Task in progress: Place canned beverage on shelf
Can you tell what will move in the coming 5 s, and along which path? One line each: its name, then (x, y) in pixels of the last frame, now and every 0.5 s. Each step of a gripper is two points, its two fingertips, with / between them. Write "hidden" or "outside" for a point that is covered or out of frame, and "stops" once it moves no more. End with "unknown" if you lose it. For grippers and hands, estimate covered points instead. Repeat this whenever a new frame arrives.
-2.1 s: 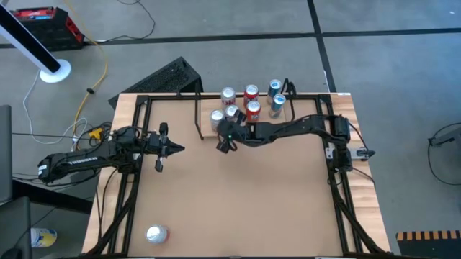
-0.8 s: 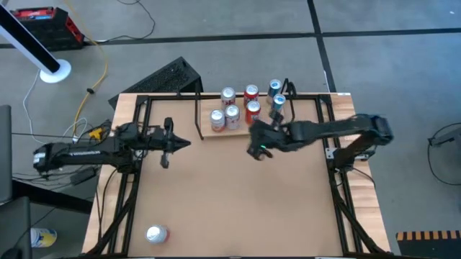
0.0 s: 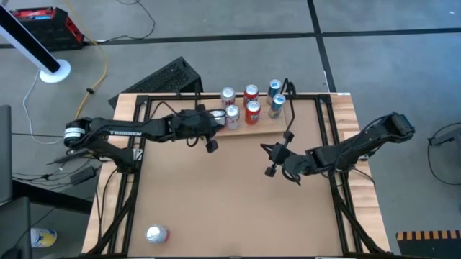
silver can with red base: (218, 121) (219, 122) (218, 121) (218, 120) (217, 119) (216, 117) (214, 114) (211, 110) (208, 106) stops
robot's left gripper: (224, 125)/(224, 125) (220, 126)/(220, 126) (220, 119)/(220, 119) (224, 119)/(224, 119) (222, 114)/(222, 114) (221, 114)/(221, 114) (217, 108)/(217, 108) (213, 102)/(213, 102) (214, 100)/(214, 100) (201, 96)/(201, 96) (188, 107)/(188, 107)

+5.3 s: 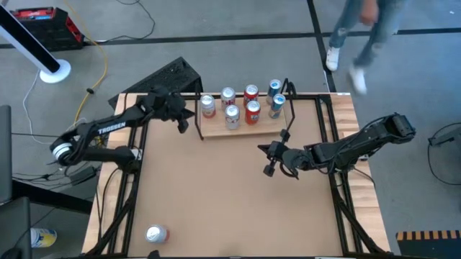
robot's left gripper: (196, 113)/(196, 113) (202, 113)/(202, 113) (206, 111)/(206, 111) (205, 109)/(205, 109) (202, 112)/(202, 112) (193, 115)/(193, 115) (196, 103)/(196, 103) (210, 105)/(210, 105) (209, 102)/(209, 102) (210, 100)/(210, 100) (211, 98)/(211, 98)

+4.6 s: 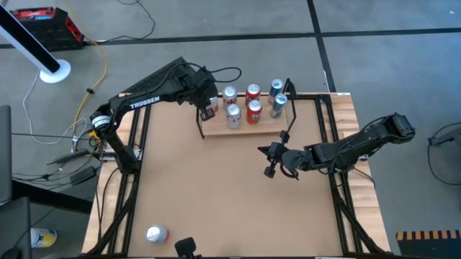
robot's left gripper: (210, 100)/(210, 100) (211, 98)/(211, 98) (213, 119)/(213, 119) (171, 207)/(171, 207) (163, 243)/(163, 243) (169, 234)/(163, 244) (172, 222)/(164, 241) (165, 225)/(155, 244) (160, 227)/(150, 245) (160, 224)/(150, 241) (165, 224)/(154, 241)

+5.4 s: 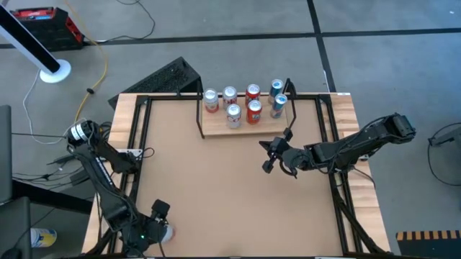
silver can with red base: (163, 233) (163, 233) (179, 210) (206, 159) (217, 122) (214, 119) stops
robot's left gripper: (168, 226)/(157, 242) (168, 228)/(158, 243) (181, 204)/(174, 218) (211, 150)/(204, 164) (221, 114)/(215, 126) (216, 111)/(212, 123) stops

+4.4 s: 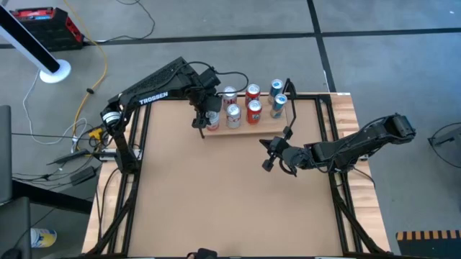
robot's left gripper: (215, 111)/(212, 123) (216, 110)/(212, 123) (216, 108)/(212, 123) (213, 101)/(210, 118) (189, 102)/(191, 120) (189, 132)/(189, 152) (186, 135)/(187, 153) (167, 123)/(172, 140) (176, 130)/(181, 146) stops
robot's right gripper: (260, 141)/(260, 140) (260, 141)/(260, 140) (260, 141)/(260, 140) (260, 140)/(260, 139) (260, 140)/(260, 140) (251, 148)/(251, 148) (257, 155)/(257, 154) (273, 141)/(273, 140) (272, 147)/(272, 147) (276, 150)/(276, 150) (282, 147)/(283, 147)

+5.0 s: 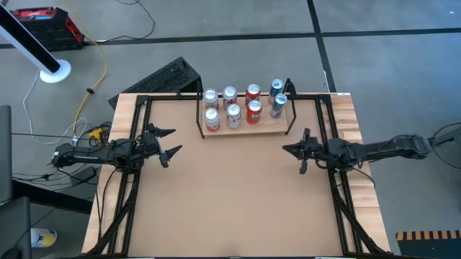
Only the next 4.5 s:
robot's left gripper: (176, 131)/(182, 146) (176, 130)/(182, 145) (183, 151)/(181, 169) (185, 154)/(182, 172) (183, 152)/(180, 170) (180, 155)/(178, 171) stops

